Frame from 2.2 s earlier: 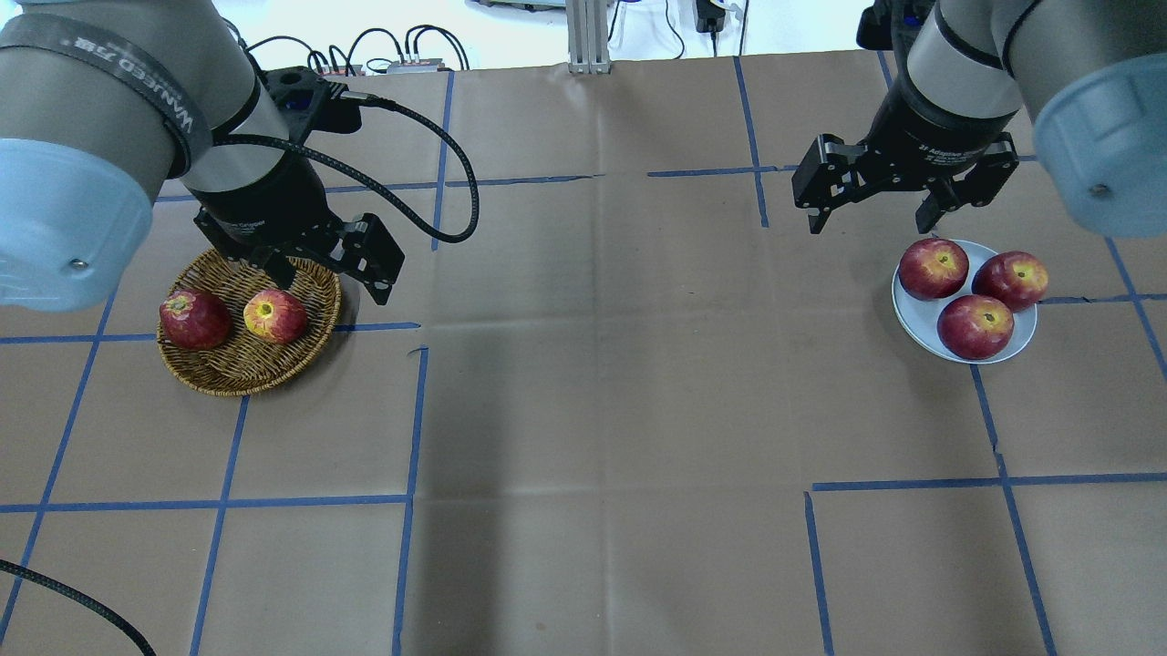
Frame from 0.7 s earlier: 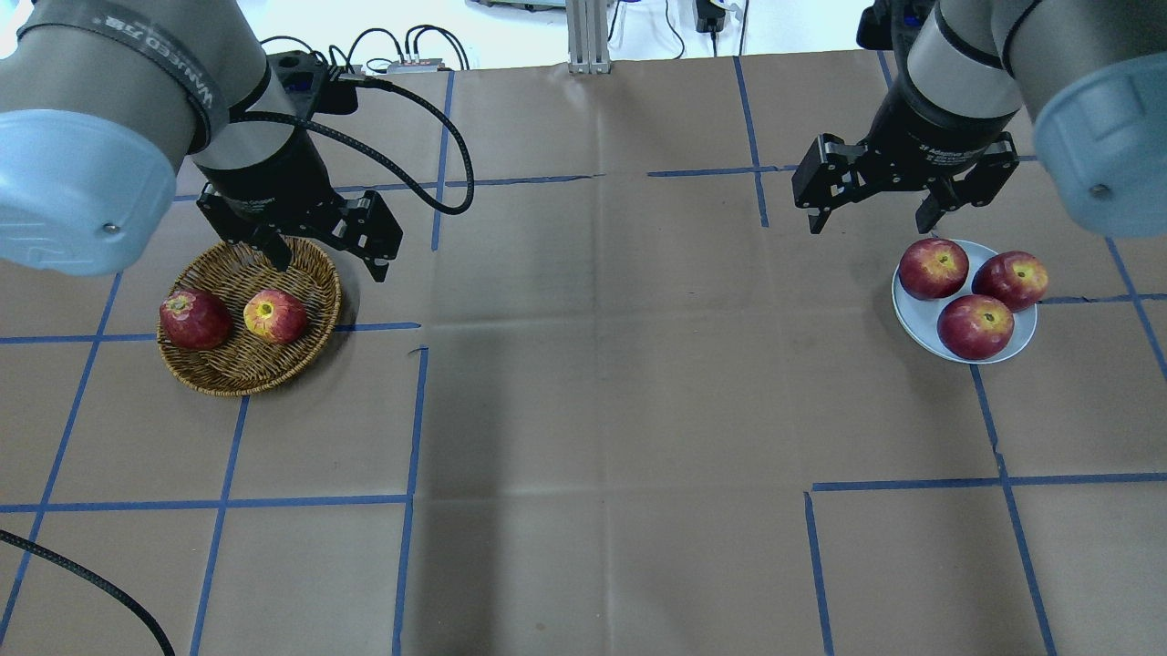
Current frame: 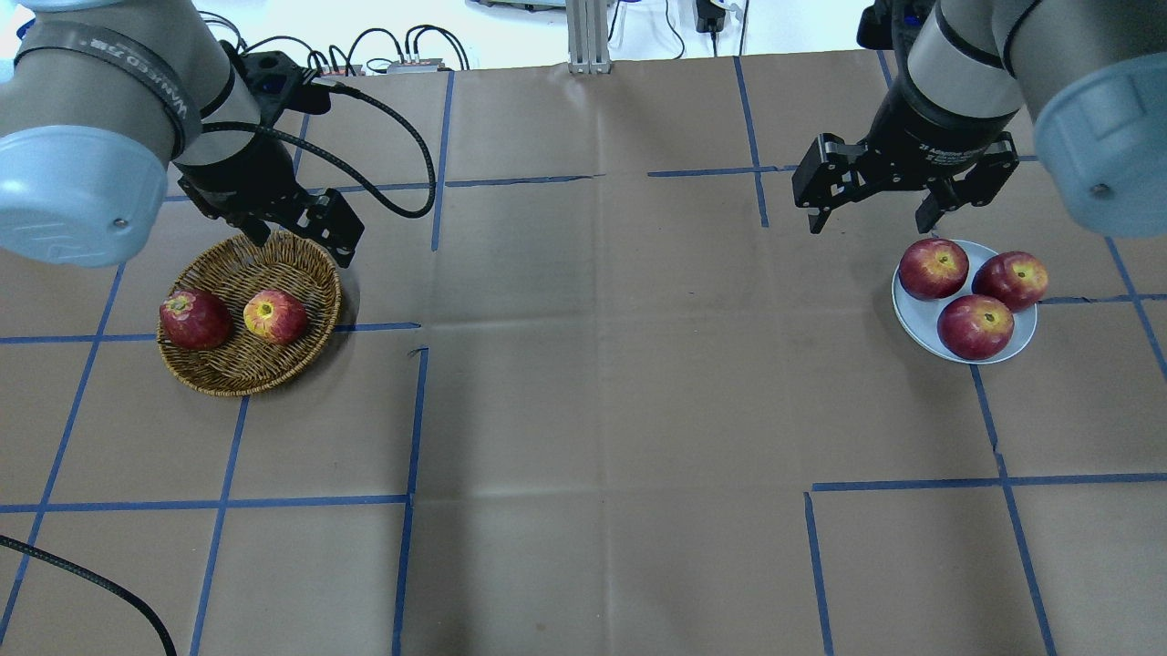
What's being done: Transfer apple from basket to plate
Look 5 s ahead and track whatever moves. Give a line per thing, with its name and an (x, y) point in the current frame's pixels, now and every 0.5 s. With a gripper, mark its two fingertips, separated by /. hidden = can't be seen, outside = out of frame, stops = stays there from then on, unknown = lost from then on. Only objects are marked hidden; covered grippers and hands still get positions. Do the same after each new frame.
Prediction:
red-yellow apple: (275, 315) (275, 315) (275, 315) (275, 315) (275, 315) (270, 315) (282, 306) (335, 275) (439, 260) (541, 265) (593, 276)
robot's left gripper: (269, 241)/(346, 259) (231, 251)/(298, 269) (227, 264)/(287, 280) (233, 279)/(289, 294) (243, 305)/(298, 319) (251, 305)/(302, 318) (278, 304)/(309, 312) (325, 267)/(359, 275) (434, 248)/(471, 252) (542, 259)/(577, 263) (582, 275)/(616, 280)

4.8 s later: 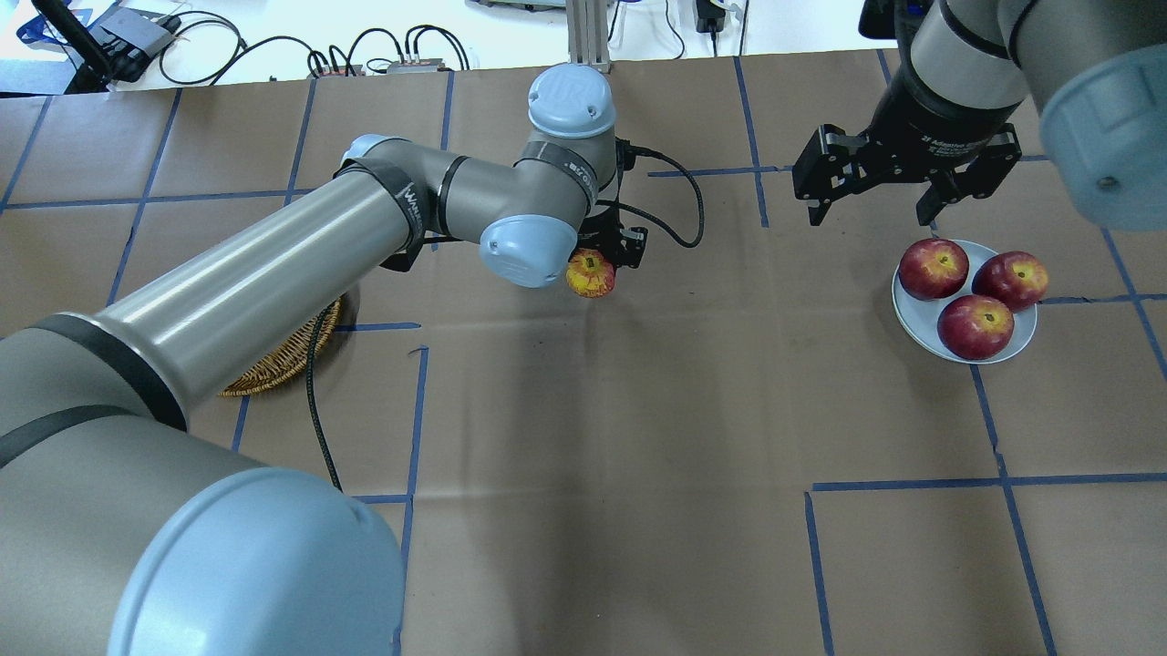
robot's left gripper: (579, 269)/(613, 273) (583, 283)/(616, 288) (580, 285)/(622, 292) (528, 231)/(595, 239) (392, 200)/(472, 203) (330, 246)/(419, 251) (293, 279)/(386, 287) stops
robot's right gripper: (817, 215)/(916, 217) (817, 215)/(916, 216) (816, 214)/(915, 216) (816, 215)/(915, 216) (817, 215)/(915, 217) (817, 213)/(916, 215) (757, 190)/(850, 194) (629, 201)/(708, 205) (576, 233)/(644, 237) (575, 273)/(638, 276) (584, 293)/(637, 295)

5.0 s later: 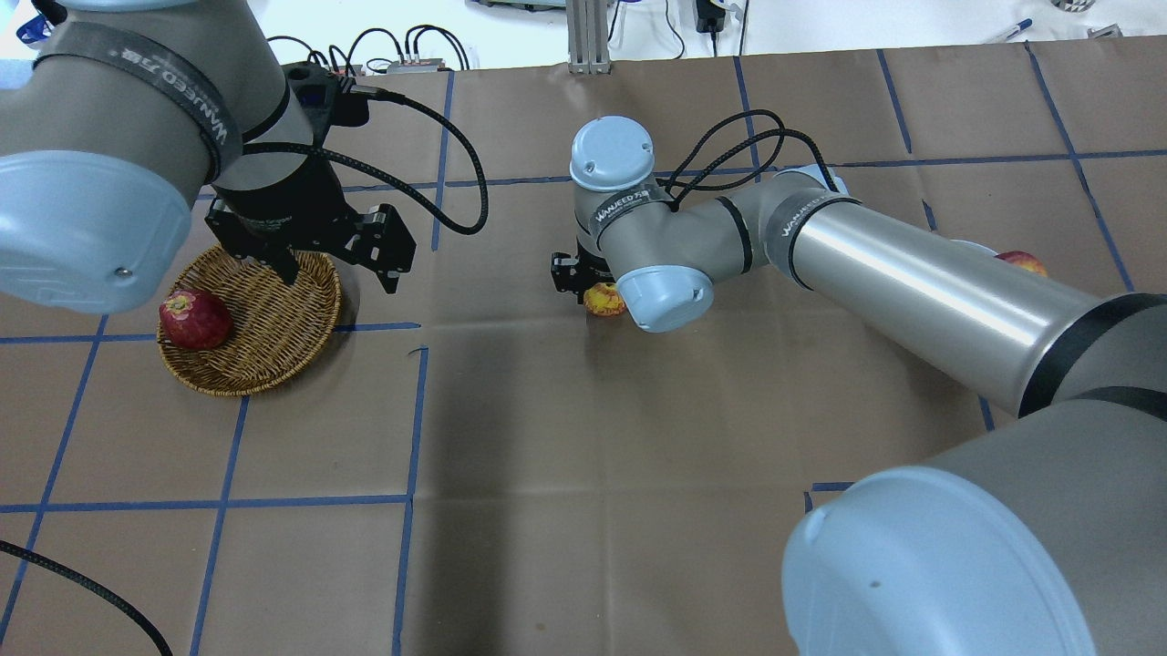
red-yellow apple: (605, 290) (645, 263) (811, 225) (977, 233) (1037, 251) (1010, 268) (1000, 266) stops
robot's right gripper: (583, 293)/(638, 295) (602, 265)/(640, 268) (766, 223)/(811, 221) (976, 250)/(1020, 243) (1009, 262)/(1052, 255) (980, 276)/(1018, 271) (971, 272)/(1010, 267) stops

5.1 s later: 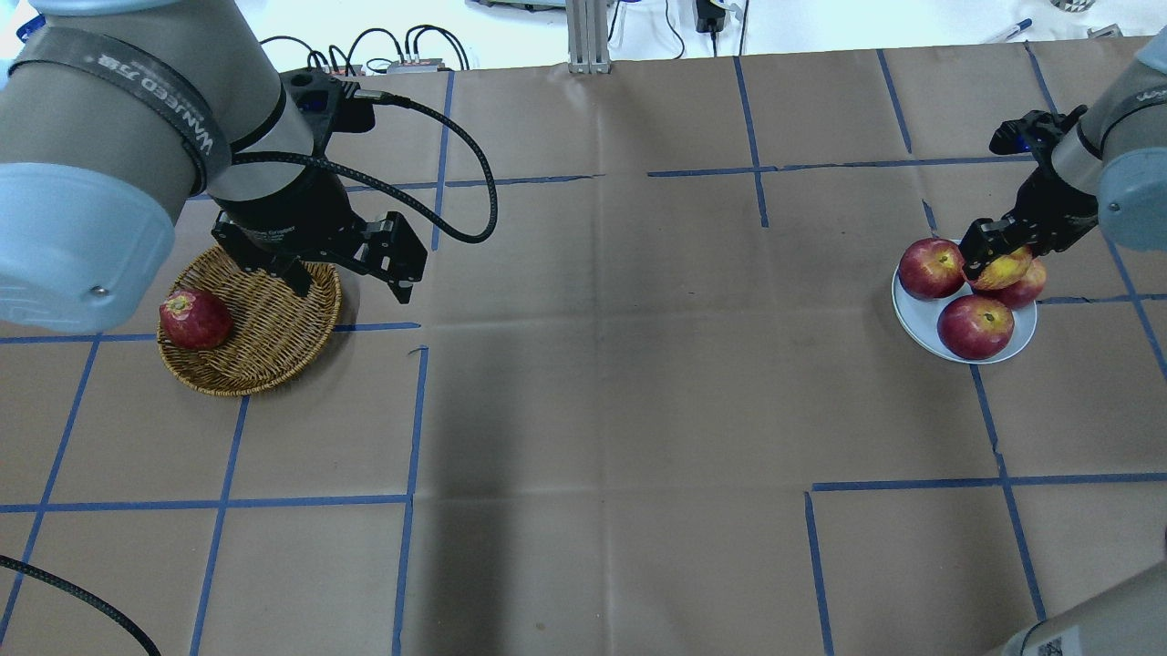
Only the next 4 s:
robot's left gripper: (311, 289)/(403, 295) (326, 291)/(417, 293) (328, 319)/(419, 321) (327, 349)/(418, 351) stops
robot's right gripper: (971, 270)/(1010, 265) (973, 251)/(1042, 240) (974, 250)/(1043, 239) (951, 227)/(1027, 215) (939, 217)/(1019, 206) (929, 215)/(1011, 205) (866, 213)/(955, 209) (825, 216)/(919, 216) (814, 215)/(908, 215)

